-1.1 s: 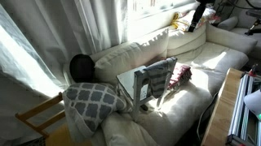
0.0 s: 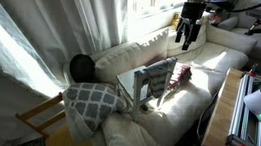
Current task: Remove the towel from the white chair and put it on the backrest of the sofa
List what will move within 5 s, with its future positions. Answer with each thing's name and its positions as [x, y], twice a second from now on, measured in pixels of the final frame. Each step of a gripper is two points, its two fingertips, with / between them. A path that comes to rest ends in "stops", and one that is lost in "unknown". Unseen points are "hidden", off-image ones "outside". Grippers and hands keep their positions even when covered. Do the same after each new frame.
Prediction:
grey striped towel: [158, 76] [158, 76] [158, 76] [158, 76] [158, 75] [158, 74] [157, 72] [155, 67] [150, 60] [144, 50] [135, 41]
gripper: [177, 42]/[184, 50] [166, 54]/[175, 62] [164, 54]/[174, 62] [159, 58]/[166, 66] [158, 63]/[160, 67] [157, 63]/[158, 63] [156, 59]/[157, 60] [155, 53]/[155, 54] [154, 52]/[154, 53] [145, 36]/[145, 37] [131, 14]/[131, 15]

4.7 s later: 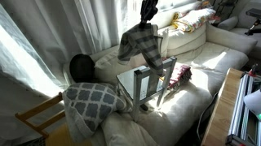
grey striped towel: [142, 46] [131, 38] [121, 30] [118, 28] [118, 34] [117, 39] [115, 41] [115, 45] [117, 50] [119, 55] [119, 55]
gripper: [141, 27]/[141, 28] [125, 11]/[125, 12] [123, 11]/[123, 12] [117, 10]/[117, 11] [119, 22]/[118, 22] [117, 26]/[117, 27] [115, 29]/[115, 29] [117, 34]/[116, 34] [120, 35]/[117, 38] [124, 31]/[117, 38] [132, 27]/[124, 35]

